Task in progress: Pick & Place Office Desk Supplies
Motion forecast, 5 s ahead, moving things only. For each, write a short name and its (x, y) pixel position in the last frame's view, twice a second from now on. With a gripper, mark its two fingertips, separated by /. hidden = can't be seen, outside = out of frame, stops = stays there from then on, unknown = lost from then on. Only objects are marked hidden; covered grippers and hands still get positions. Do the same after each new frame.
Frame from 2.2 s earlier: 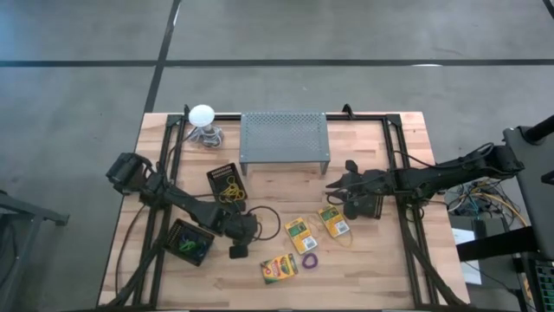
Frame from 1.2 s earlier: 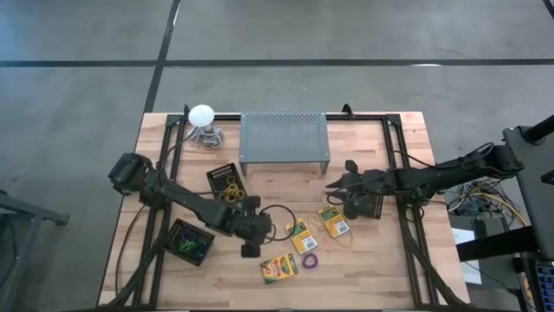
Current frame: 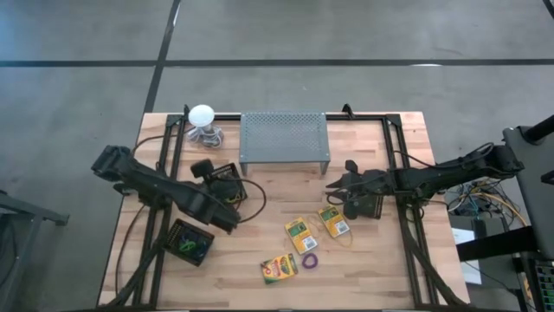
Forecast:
robot's left gripper: (224, 179)/(224, 179) (222, 177)/(226, 184) (265, 196)/(268, 207) (276, 207)/(279, 217) (277, 208)/(280, 218) (276, 206)/(280, 215) stops
robot's right gripper: (326, 193)/(326, 188) (326, 193)/(326, 188) (326, 193)/(326, 188) (326, 193)/(326, 188) (323, 191)/(323, 186) (323, 197)/(323, 193) (346, 226)/(347, 221) (342, 244)/(342, 234) (338, 246)/(339, 236) stops

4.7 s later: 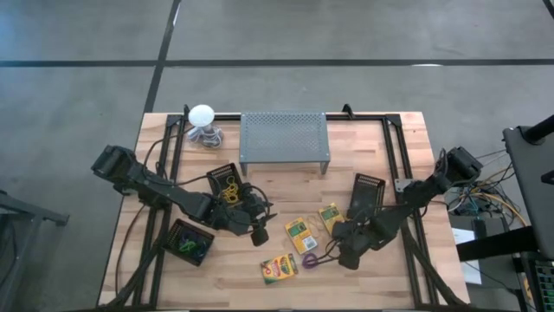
thin yellow rubber band: hidden hidden hidden hidden (327, 218) (316, 219) (302, 220) (290, 222) (292, 220) stops
robot's left gripper: (273, 205)/(277, 215) (273, 205)/(276, 214) (273, 205)/(276, 214) (273, 205)/(277, 215) (288, 204)/(290, 216) (294, 206)/(295, 220) (294, 204)/(295, 221) (294, 213)/(294, 222) (294, 213)/(294, 213) stops
robot's right gripper: (338, 246)/(340, 237) (335, 244)/(338, 235) (336, 237)/(336, 236) (336, 228)/(336, 227) (332, 216)/(332, 216) (316, 219)/(316, 218) (302, 223)/(302, 222) (293, 229)/(293, 229) (294, 229)/(294, 229) stops

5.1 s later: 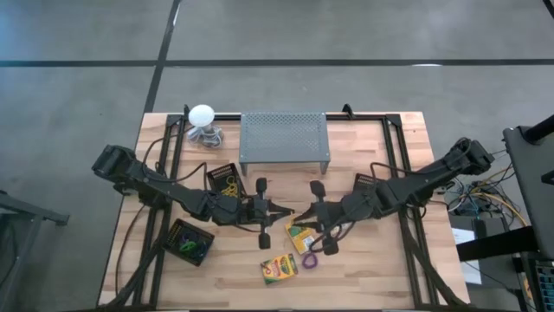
thin yellow rubber band: (293, 218) (284, 204) (267, 181) hidden hidden (230, 185) hidden hidden hidden hidden hidden
robot's left gripper: (294, 212)/(294, 212) (293, 206)/(293, 206) (258, 175)/(258, 175) (234, 177)/(237, 180) (222, 170)/(232, 179) (219, 173)/(226, 185) (232, 188)/(239, 199) (251, 188)/(256, 200) stops
robot's right gripper: (294, 224)/(293, 222) (297, 222)/(296, 211) (334, 208)/(333, 197) (335, 211)/(334, 201) (330, 215)/(329, 205) (339, 212)/(337, 202) (341, 217)/(340, 208) (335, 218)/(336, 209) (331, 210)/(331, 202) (333, 203)/(331, 195) (329, 199)/(329, 195)

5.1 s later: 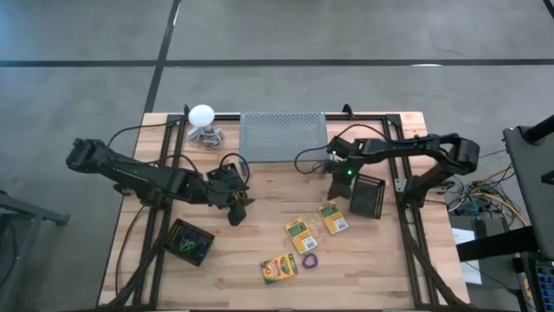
robot's left gripper: (250, 189)/(255, 200) (250, 187)/(255, 199) (250, 186)/(255, 198) (250, 186)/(255, 198) (250, 186)/(254, 198) (250, 186)/(254, 198) (252, 186)/(257, 199) (282, 201)/(283, 216) (308, 212)/(307, 227) (326, 224)/(322, 237) (326, 219)/(323, 231)
robot's right gripper: (327, 199)/(328, 195) (331, 202)/(331, 197) (332, 207)/(333, 202) (328, 208)/(328, 203) (327, 211)/(326, 208) stops

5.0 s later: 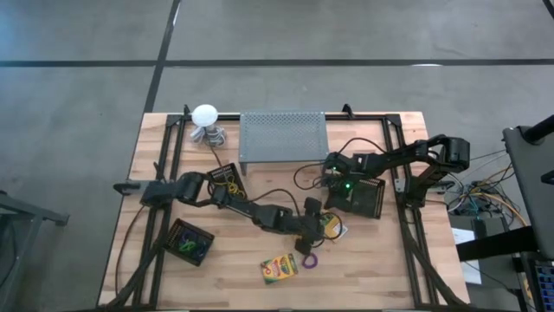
yellow crayon box: (331, 225) (332, 224) (333, 225) (334, 225) (344, 214) (354, 203) (364, 192) (366, 193) stops
robot's left gripper: (326, 219)/(323, 231) (325, 216)/(323, 228) (323, 213)/(321, 226) (323, 212)/(322, 225) (311, 210)/(311, 224) (285, 189)/(291, 202) (278, 187)/(285, 200) (274, 187)/(281, 200) (274, 187)/(281, 199) (274, 188)/(281, 201) (280, 211)/(285, 223)
robot's right gripper: (324, 210)/(324, 210) (323, 210)/(323, 209) (325, 216)/(324, 213) (325, 215)/(325, 215) (324, 211)/(324, 211) (339, 194)/(339, 194) (364, 188)/(364, 188) (363, 190)/(363, 190) (363, 189)/(365, 186) (368, 182)/(371, 177) (348, 189)/(350, 185)

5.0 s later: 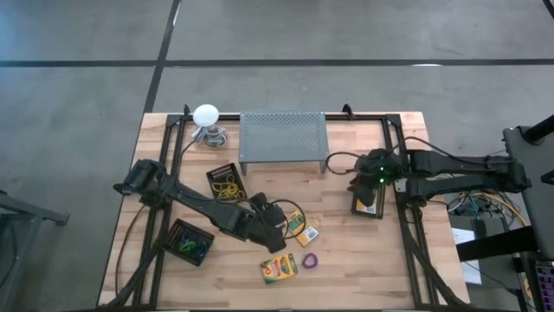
yellow crayon box: (301, 228) (301, 228) (301, 228) (302, 229) (303, 229) (309, 223) (311, 219) (313, 220) (313, 222) (316, 227) (314, 221)
robot's left gripper: (280, 211)/(285, 223) (277, 216)/(285, 225) (281, 217)/(289, 223) (288, 221)/(294, 227) (291, 223)/(291, 224) (298, 220)/(298, 220) (302, 220)/(302, 220) (303, 220)/(303, 220) (303, 221)/(303, 221) (303, 220)/(303, 221) (308, 215)/(310, 225)
robot's right gripper: (348, 189)/(350, 185) (341, 207)/(342, 202) (338, 211)/(338, 206) (338, 211)/(338, 206) (339, 211)/(339, 206) (331, 211)/(330, 203) (320, 219)/(317, 207) (309, 222)/(305, 211) (306, 219)/(305, 214) (307, 219)/(307, 219) (313, 218)/(313, 218)

